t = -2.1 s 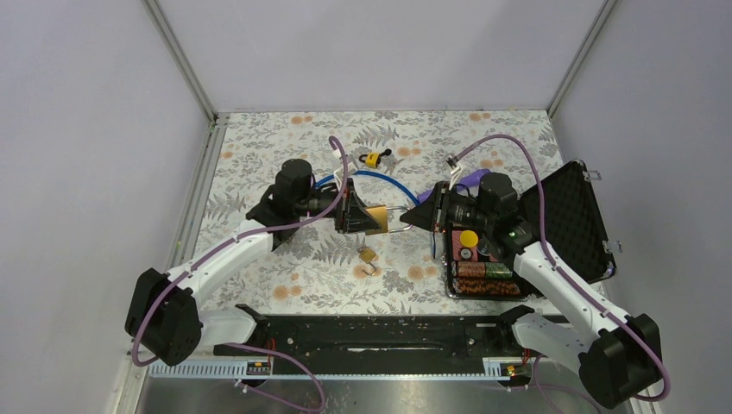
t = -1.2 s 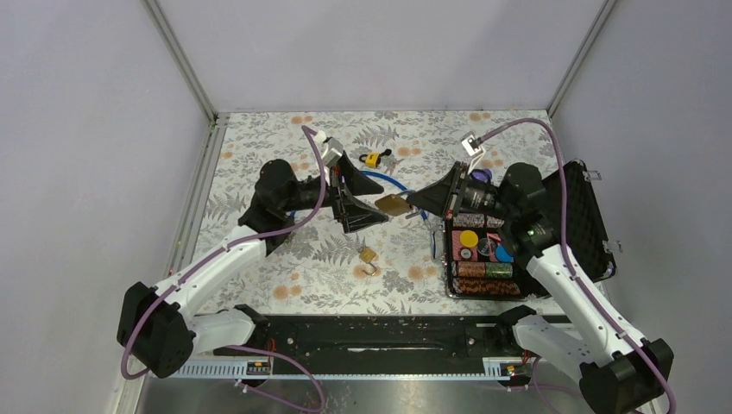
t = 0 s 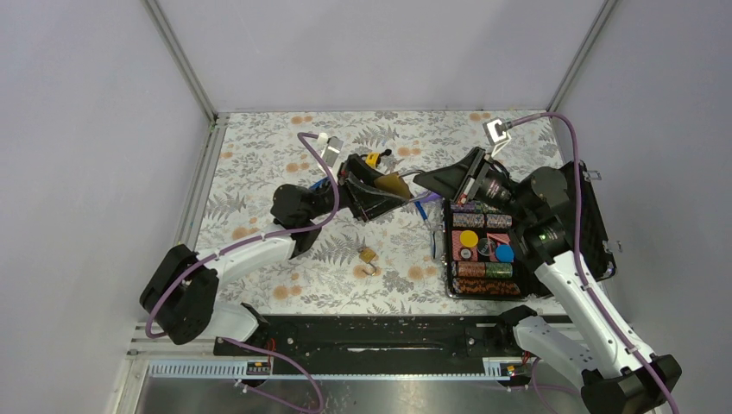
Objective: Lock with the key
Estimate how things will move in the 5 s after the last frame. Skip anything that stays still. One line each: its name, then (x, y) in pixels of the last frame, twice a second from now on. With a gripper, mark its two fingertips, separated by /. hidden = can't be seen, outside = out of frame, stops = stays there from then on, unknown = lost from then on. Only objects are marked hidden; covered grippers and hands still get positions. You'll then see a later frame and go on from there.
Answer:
large brass padlock: (397, 186) (398, 189) (396, 184) (391, 179) (392, 184) (391, 192) (383, 198) (382, 201) (382, 201) (382, 200) (386, 186)
robot's left gripper: (407, 185)/(406, 196) (396, 181)/(396, 184) (396, 178)/(396, 188) (398, 177)/(398, 189) (397, 182)/(397, 186) (394, 193)/(395, 195) (384, 199)/(385, 202) (386, 204)/(386, 206) (388, 204)/(388, 206) (390, 202)/(389, 204) (396, 185)/(396, 189)
robot's right gripper: (414, 176)/(415, 176) (413, 179)/(413, 179) (410, 170)/(411, 170) (408, 165)/(408, 166) (404, 168)/(404, 168) (402, 179)/(407, 182) (406, 201)/(409, 199) (409, 203)/(410, 201) (409, 202)/(409, 202) (405, 202)/(405, 202) (382, 223)/(382, 223)

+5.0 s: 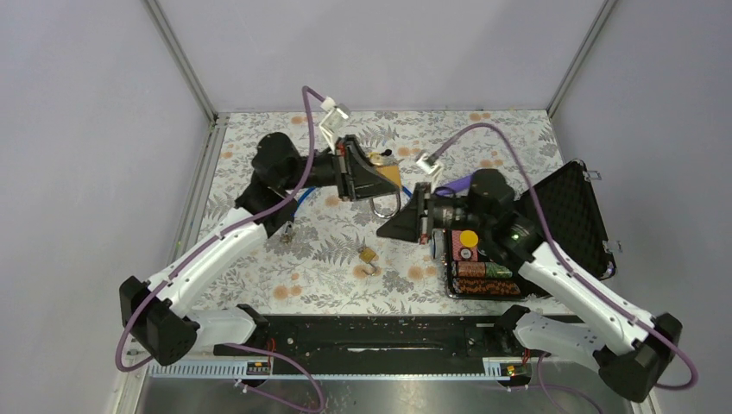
large brass padlock: (387, 184) (380, 207) (366, 221) (362, 230) (361, 230) (365, 227) (377, 226) (375, 231) (373, 225) (375, 216) (374, 217)
silver key: (389, 160) (389, 184) (376, 205) (372, 215) hidden hidden (392, 214) (403, 204) (405, 204) (401, 211) (388, 222)
robot's left gripper: (401, 186)/(401, 189) (391, 201)/(394, 204) (379, 225)/(381, 230) (376, 235)/(376, 240) (376, 233)/(376, 239) (377, 233)/(378, 239) (391, 224)/(392, 229) (396, 232)/(396, 238) (386, 238)/(386, 242) (382, 219)/(386, 219) (380, 217)/(384, 216)
robot's right gripper: (377, 229)/(377, 229) (402, 214)/(405, 211) (386, 215)/(401, 202) (366, 212)/(370, 204) (364, 220)/(366, 213) (369, 211)/(369, 211) (387, 202)/(387, 202) (397, 207)/(397, 207) (416, 180)/(416, 180) (407, 206)/(407, 206) (393, 216)/(393, 216)

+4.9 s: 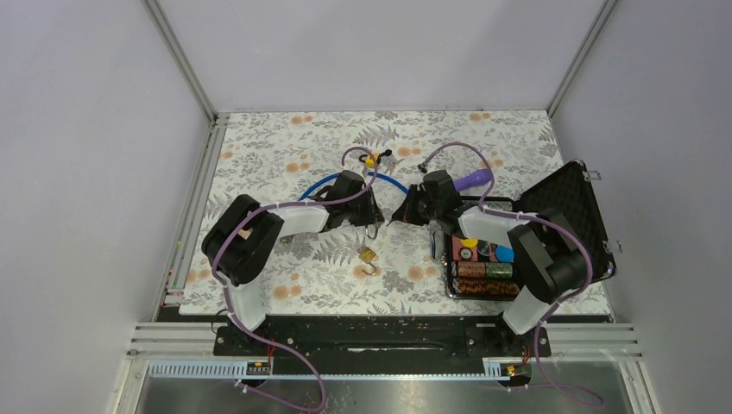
robot's left gripper: (378, 219)/(383, 219) (373, 209)/(388, 204) (342, 192)/(364, 182) (310, 194)/(339, 181) (299, 191)/(329, 179) (299, 193)/(329, 182) (300, 202)/(331, 192) (331, 228)/(356, 225) (353, 246)/(365, 246) (360, 250)/(365, 250) (363, 252)/(365, 252)
robot's right gripper: (395, 216)/(395, 216) (390, 217)/(390, 217) (395, 212)/(416, 215) (370, 257)/(392, 245) (363, 259)/(378, 246) (363, 259)/(376, 246) (372, 259)/(380, 250) (368, 253)/(374, 241) (366, 256)/(370, 242) stops

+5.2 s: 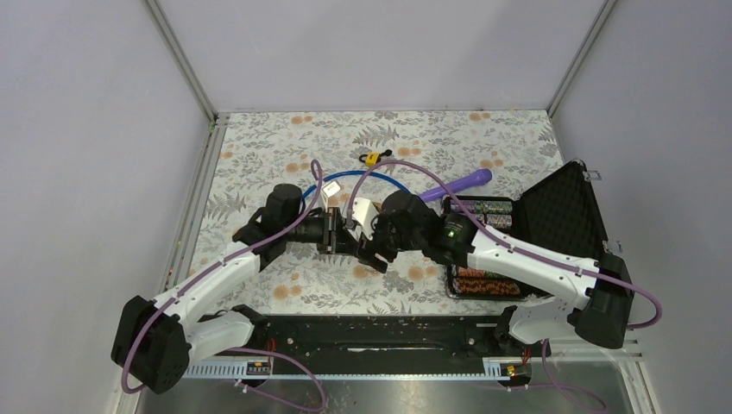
small silver key: hidden (360, 214) (359, 210) (358, 208) (358, 208) (356, 215) (351, 231) hidden hidden hidden hidden
robot's left gripper: (364, 251)/(365, 251) (362, 228)/(364, 228) (360, 227)/(361, 228) (361, 225)/(362, 226) (361, 225)/(362, 225) (354, 221)/(364, 224) (353, 208)/(362, 223) (369, 226)/(367, 242) (371, 234)/(371, 238) (371, 226)/(371, 228) (369, 226)/(369, 228)
robot's right gripper: (359, 261)/(367, 234) (373, 253)/(387, 226) (373, 237)/(384, 224) (363, 243)/(371, 231) (368, 238)/(373, 230) (371, 239)/(371, 239) (374, 239)/(374, 239) (376, 238)/(376, 238) (378, 239)/(378, 239) (378, 242)/(388, 226) (380, 231)/(381, 229)

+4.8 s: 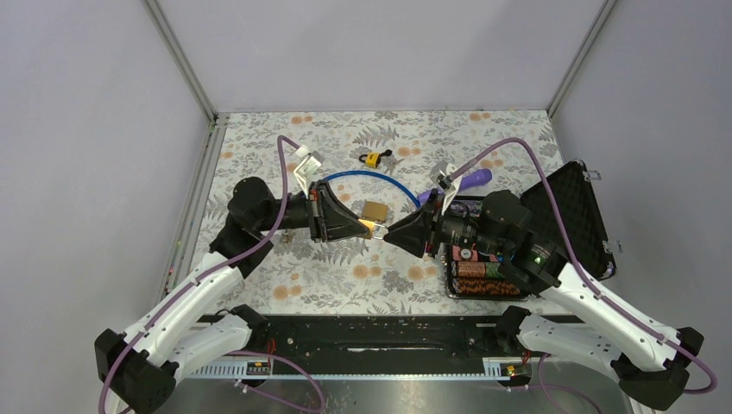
small brass padlock: (369, 228) (366, 228) (366, 228) (370, 226) (376, 228) (385, 242) (388, 245) (390, 247) (394, 239) (398, 234) (385, 244)
small silver key: hidden hidden hidden hidden hidden (372, 241) (374, 245) (376, 247) (374, 240) (370, 246) (368, 278)
robot's left gripper: (370, 226)/(370, 228) (367, 227)/(366, 229) (370, 226)/(370, 228) (377, 225)/(377, 226) (366, 208)/(374, 221) (374, 232)/(379, 245) (376, 238)/(379, 252) (379, 246)/(379, 251) (374, 238)/(375, 239) (366, 233)/(367, 233) (368, 277)/(369, 278)
robot's right gripper: (384, 235)/(388, 228) (374, 232)/(374, 232) (371, 230)/(371, 230) (374, 227)/(374, 227) (388, 231)/(388, 231) (394, 242)/(394, 242) (402, 246)/(402, 246) (399, 247)/(399, 247) (405, 234)/(405, 234) (404, 227)/(404, 227) (389, 245)/(389, 245)

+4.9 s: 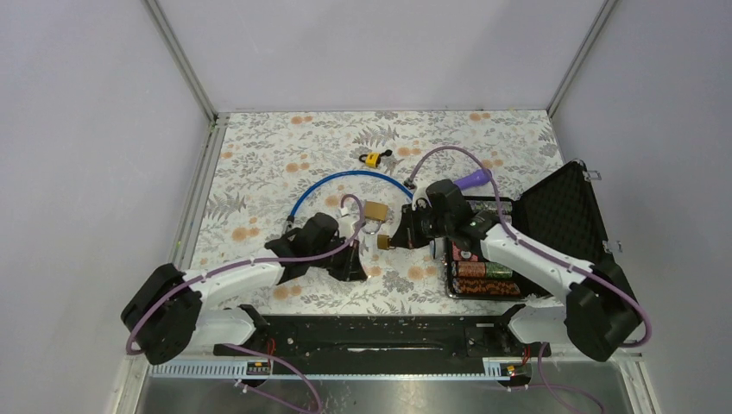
small brass padlock: (385, 241) (381, 254) (379, 264) (383, 270) stops
robot's left gripper: (365, 276)/(366, 276) (370, 274)/(375, 276) (347, 253)/(367, 257) (290, 209)/(321, 202) (283, 209)/(304, 207) (298, 212)/(299, 212) (304, 205)/(306, 205) (310, 190)/(312, 190) (315, 192)/(317, 193) (318, 196)/(320, 197) (319, 189)/(322, 190)
robot's right gripper: (391, 242)/(391, 242) (386, 259)/(386, 259) (385, 265)/(386, 265) (386, 253)/(407, 252) (388, 248)/(408, 247) (386, 244)/(405, 243) (382, 230)/(402, 227) (392, 198)/(414, 193) (369, 183)/(389, 171) (341, 171)/(357, 152) (343, 155)/(343, 155)

